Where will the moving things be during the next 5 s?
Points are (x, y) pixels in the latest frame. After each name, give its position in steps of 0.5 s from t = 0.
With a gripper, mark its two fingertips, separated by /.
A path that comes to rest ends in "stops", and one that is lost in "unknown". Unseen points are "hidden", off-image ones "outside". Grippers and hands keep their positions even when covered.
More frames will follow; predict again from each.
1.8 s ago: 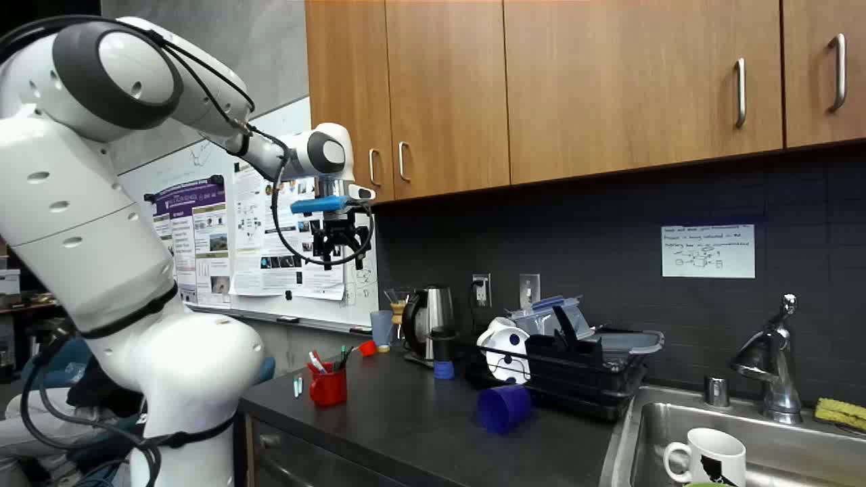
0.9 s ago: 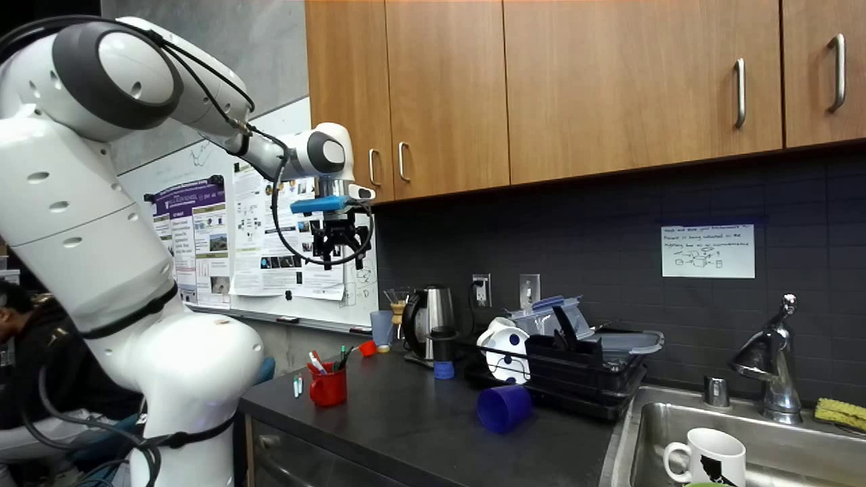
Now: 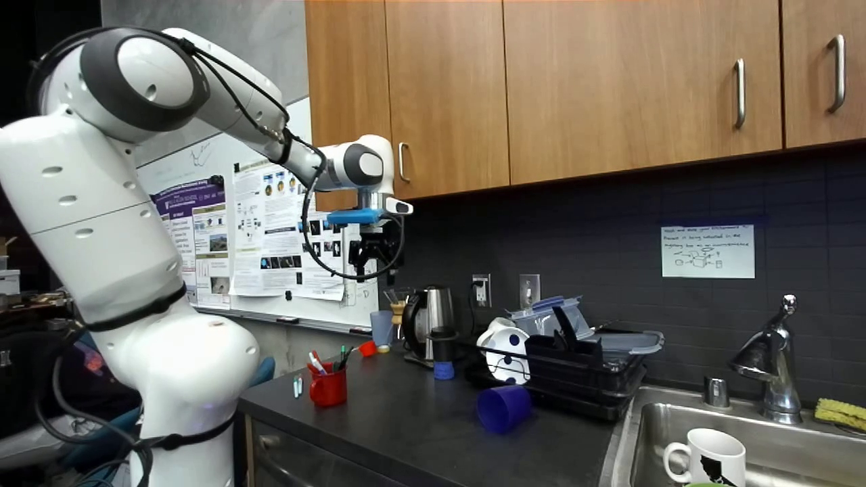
gripper: (390, 286)/(362, 284) (429, 305)/(400, 302) (463, 327)/(432, 322) (463, 338)/(432, 331) (472, 370)/(442, 360) (479, 392)/(451, 379) (482, 401)/(455, 387) (484, 413)/(457, 397) (486, 406)/(459, 390) (483, 400)/(463, 388) (478, 398)/(473, 395)

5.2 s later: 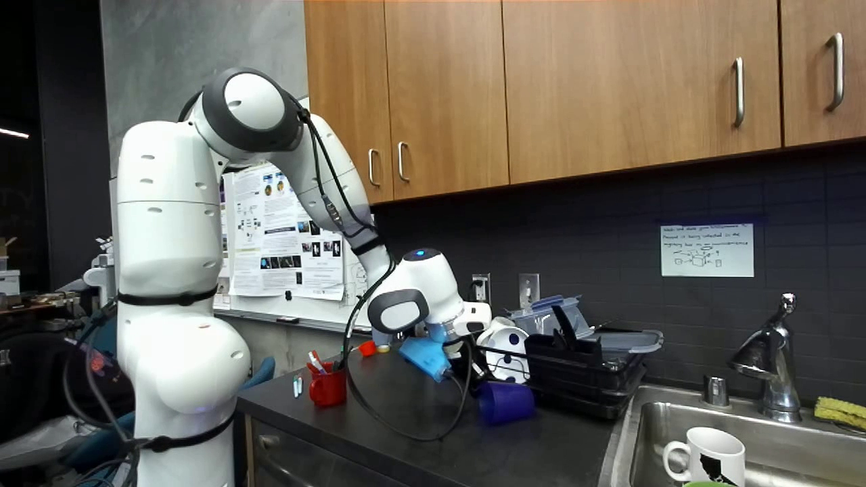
blue plastic cup: (507, 403) (509, 404) (516, 403) (520, 401) (532, 404) stops
gripper: (477, 396)/(477, 396) (485, 397)/(477, 392) (494, 392)/(474, 380) (497, 385)/(472, 373) (509, 393)/(484, 380) (512, 399)/(487, 386) (504, 408)/(479, 394) (512, 412)/(484, 399) (519, 376)/(493, 367) (533, 360)/(508, 351) (534, 397)/(508, 389)

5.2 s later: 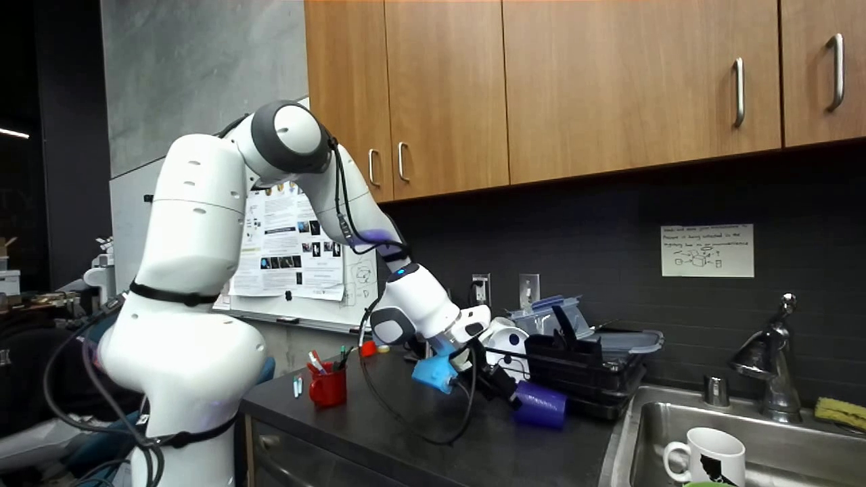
blue plastic cup: (539, 406) (539, 406) (539, 406) (539, 406) (539, 406) (540, 406) (551, 409) (562, 410) (559, 406) (552, 411) (505, 395)
gripper: (518, 407)/(493, 398) (514, 398)/(490, 393) (521, 389)/(498, 387) (533, 390)/(511, 390) (538, 397)/(517, 397) (550, 393)/(529, 394) (565, 394)/(547, 396) (568, 395)/(559, 396) (570, 395)/(569, 395) (567, 400)/(566, 401) (540, 399)/(538, 400)

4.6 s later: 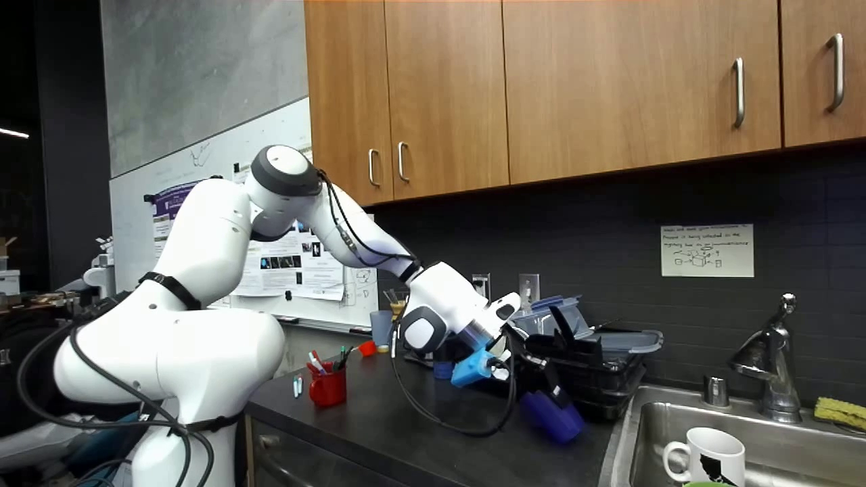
blue plastic cup: (551, 413) (493, 391) (442, 373) (426, 376) (410, 380) (398, 390) (396, 402) stops
gripper: (566, 403)/(564, 403) (528, 393)/(526, 393) (453, 368)/(450, 368) (413, 362)/(411, 362) (414, 374)/(412, 373) (416, 387)/(414, 386) (424, 388)/(407, 384) (431, 374)/(398, 368) (419, 347)/(386, 343) (393, 331)/(360, 328) (366, 339)/(331, 337)

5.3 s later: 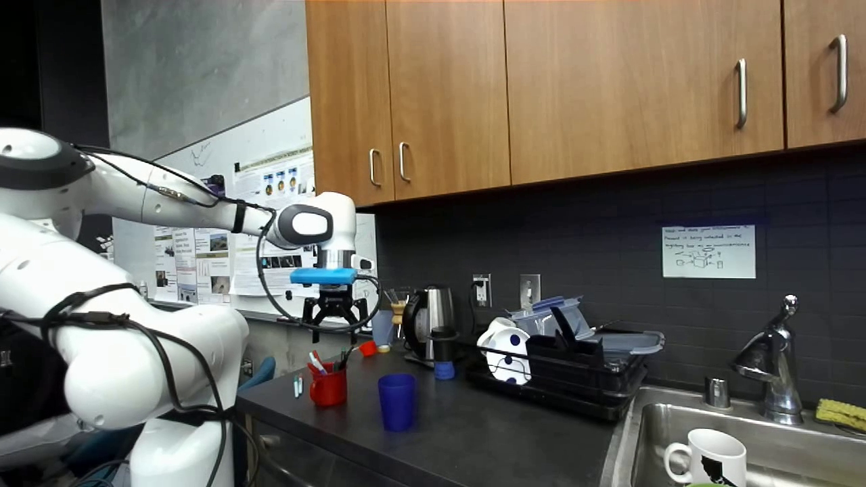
gripper: (352, 345)/(317, 343) (340, 352)/(305, 350) (335, 362)/(303, 359) (344, 365)/(314, 363) (347, 354)/(316, 354) (341, 338)/(309, 346) (339, 336)/(307, 345) (325, 336)/(293, 345) (313, 340)/(282, 352) (316, 353)/(285, 365) (311, 364)/(279, 373)

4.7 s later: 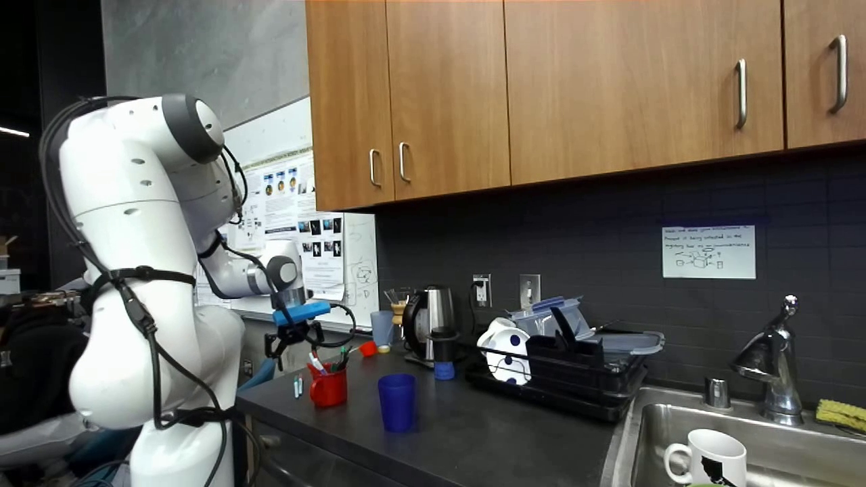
gripper: (314, 359)/(283, 369) (309, 368)/(277, 377) (309, 376)/(277, 384) (313, 378)/(282, 388) (316, 374)/(286, 385) (322, 370)/(293, 383) (318, 371)/(289, 383) (315, 374)/(287, 385) (302, 379)/(290, 383) (304, 377)/(296, 380) (305, 365)/(297, 368)

